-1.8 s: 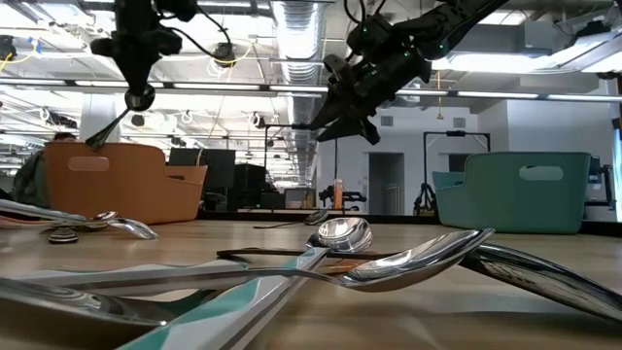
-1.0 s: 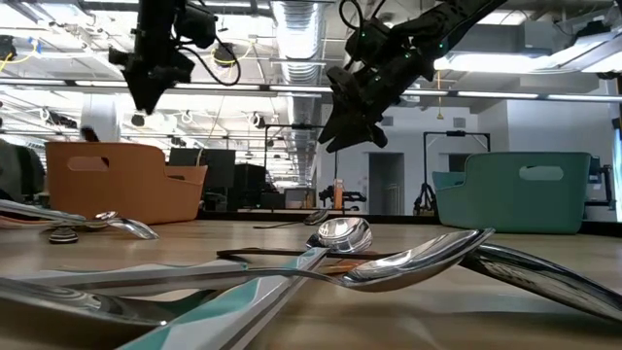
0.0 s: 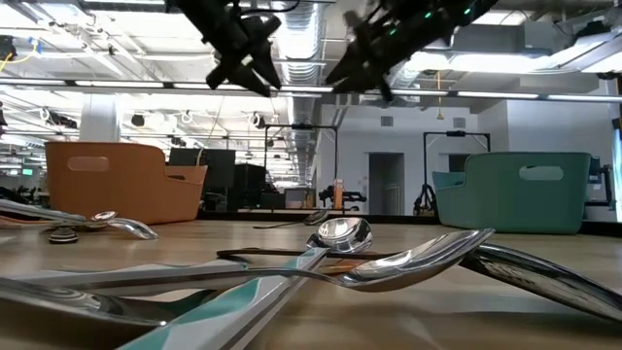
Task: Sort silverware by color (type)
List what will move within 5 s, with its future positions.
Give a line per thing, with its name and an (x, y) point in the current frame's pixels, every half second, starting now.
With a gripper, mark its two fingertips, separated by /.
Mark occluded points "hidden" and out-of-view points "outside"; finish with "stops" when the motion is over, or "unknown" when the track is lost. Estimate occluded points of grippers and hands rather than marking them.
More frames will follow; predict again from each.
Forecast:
plain silver spoon: (294, 222) (294, 222) (294, 222) (292, 222) (286, 221) (284, 221) (273, 200) (259, 172) hidden hidden hidden
robot's left gripper: (271, 95)/(280, 88) (298, 164)/(308, 160) (299, 219)/(308, 218) (302, 228)/(302, 228) (290, 193)/(290, 193) (279, 219)/(287, 220) (280, 229)/(280, 229) (247, 145)/(247, 145) (149, 142)/(150, 142) (124, 157)/(136, 160) (214, 102)/(223, 94)
robot's right gripper: (325, 85)/(332, 95) (363, 84)/(370, 93) (357, 73)/(364, 84) (354, 66)/(361, 79) (351, 63)/(359, 76) (352, 61)/(359, 74) (352, 59)/(359, 73) (352, 62)/(360, 75) (354, 67)/(361, 80) (339, 63)/(345, 77) (341, 95)/(349, 109)

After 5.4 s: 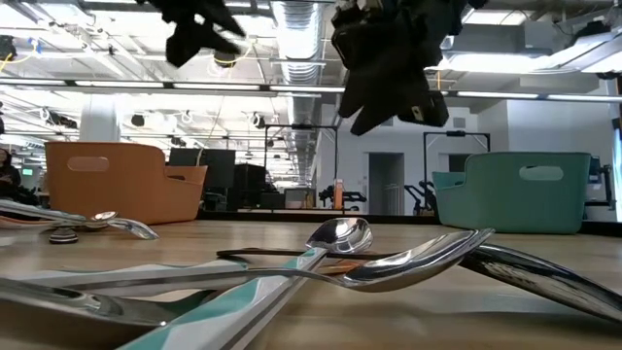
plain silver spoon: (442, 266) (442, 266) (442, 266) (452, 266) (468, 228) (483, 166) hidden hidden hidden hidden hidden
spoon with teal and white handle: (270, 290) (270, 290) (270, 290) (278, 290) (315, 263) (367, 216) (362, 226) (355, 248) stops
spoon with teal and white handle: (267, 271) (267, 271) (267, 271) (279, 272) (314, 274) (360, 275) (314, 284) (311, 282) (328, 280) (325, 278) (321, 277)
robot's left gripper: (240, 51)/(244, 38) outside outside outside outside (200, 12)/outside (184, 30)/(181, 13) outside outside outside outside
robot's right gripper: (344, 114)/(357, 133) (423, 149)/(435, 179) (371, 215)/(388, 228) (404, 254)/(420, 257) (459, 294)/(466, 292) (460, 194)/(463, 194) (355, 65)/(358, 67) outside outside outside outside

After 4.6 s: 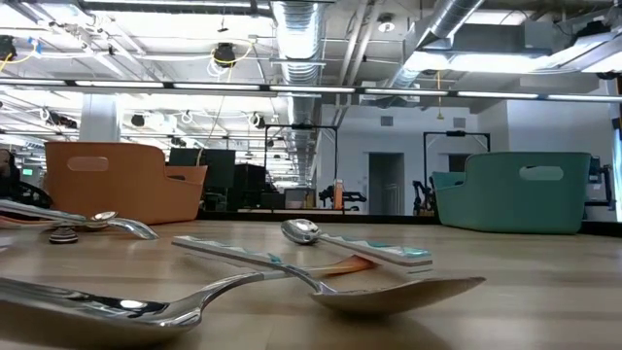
plain silver spoon: hidden hidden hidden hidden (112, 115) (156, 111) hidden hidden hidden hidden hidden
robot's left gripper: outside outside outside outside (125, 81)/(125, 80) (180, 111)/(181, 110) (185, 118)/(186, 117) (167, 134)/(173, 133) (180, 92)/(188, 86) (155, 47)/(157, 36) (121, 66)/(120, 52)
robot's right gripper: outside outside outside outside outside (260, 29)/(273, 46) (271, 49)/(282, 64) (285, 66)/(294, 78) (281, 76)/(290, 87) (208, 60)/(219, 77) (288, 153)/(310, 162)

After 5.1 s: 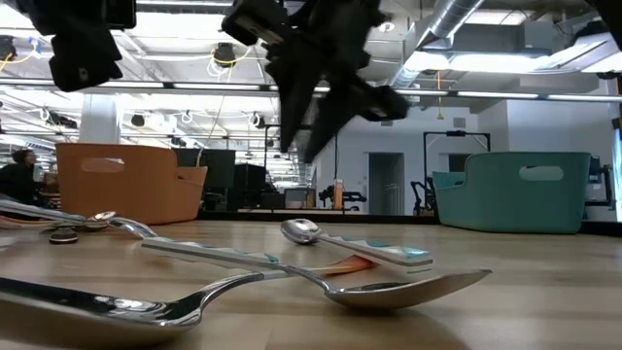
spoon with teal and white handle: (357, 247) (346, 248) (356, 244) (384, 156) (420, 111) (479, 157) hidden hidden hidden hidden hidden
robot's left gripper: (118, 74)/(117, 60) (118, 58)/(114, 42) (112, 56)/(108, 39) (128, 64)/(127, 50) (130, 118)/(134, 109) (138, 133)/(143, 125) (145, 143)/(149, 133) (105, 177)/(99, 171) (78, 203)/(67, 198) (66, 223)/(52, 218) (47, 233)/(45, 232)
robot's right gripper: (289, 153)/(312, 163) (305, 221)/(334, 226) (336, 267)/(349, 268) (360, 162)/(364, 162) (416, 111)/(418, 111) (481, 158)/(484, 157) (454, 166)/(474, 167) (403, 141)/(422, 150) (396, 133)/(416, 144) (394, 129)/(414, 141) (394, 127)/(413, 140)

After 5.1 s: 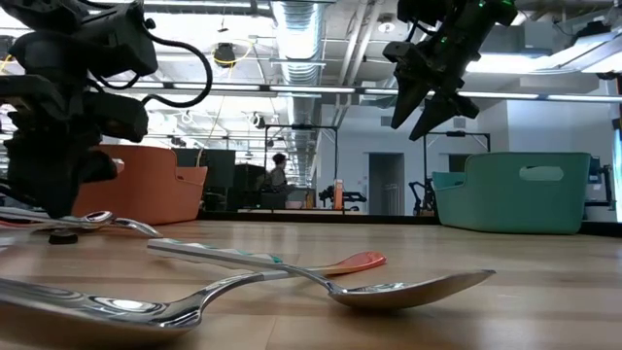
spoon with teal and white handle: (78, 222) (93, 220) (109, 218) (199, 142) (281, 52) (286, 45) (296, 44) (360, 77) (435, 120) (496, 156) hidden
spoon with red handle: (35, 225) (48, 225) (60, 226) stops
robot's left gripper: (50, 232)/(49, 232) (94, 229)/(85, 230) (100, 229)/(100, 229) (207, 141)/(207, 141) (281, 55)/(281, 54) (292, 33)/(292, 33) (307, 37)/(307, 37) (297, 53)/(302, 45) (251, 111)/(259, 103) (227, 127)/(238, 119) (162, 175)/(161, 173)
robot's right gripper: (394, 127)/(413, 140) (395, 130)/(413, 141) (393, 132)/(411, 142) (351, 92)/(367, 114) (307, 13)/(316, 48) (306, 19)/(312, 42) (307, 22)/(311, 40) (347, 76)/(347, 76) (452, 112)/(452, 112) (498, 168)/(502, 167) (463, 149)/(480, 151)

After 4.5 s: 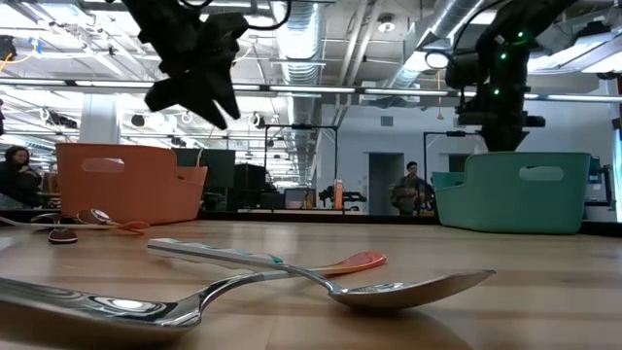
spoon with red handle: (110, 223) (110, 223) (110, 223) (110, 223) (109, 225) (123, 227) (162, 227) (170, 227) (167, 227) (270, 148) (317, 70)
spoon with red handle: (62, 226) (62, 226) (62, 226) (62, 226) (49, 223) (31, 220) (34, 223) stops
robot's left gripper: (227, 127)/(238, 119) (162, 175)/(161, 173) (140, 203)/(132, 204) (169, 180)/(161, 178) (133, 228)/(118, 228) (132, 238)/(115, 238) (233, 183)/(228, 183) (165, 233)/(156, 234) (170, 235)/(169, 236) (282, 147)/(282, 147) (323, 75)/(323, 75)
robot's right gripper: (498, 168)/(502, 167) (463, 149)/(480, 151) (446, 117)/(461, 125) (438, 111)/(453, 121) (435, 101)/(448, 113) (438, 99)/(451, 112) (432, 95)/(446, 108) (433, 93)/(446, 107) (418, 81)/(432, 97) (384, 48)/(397, 75) (354, 39)/(367, 70)

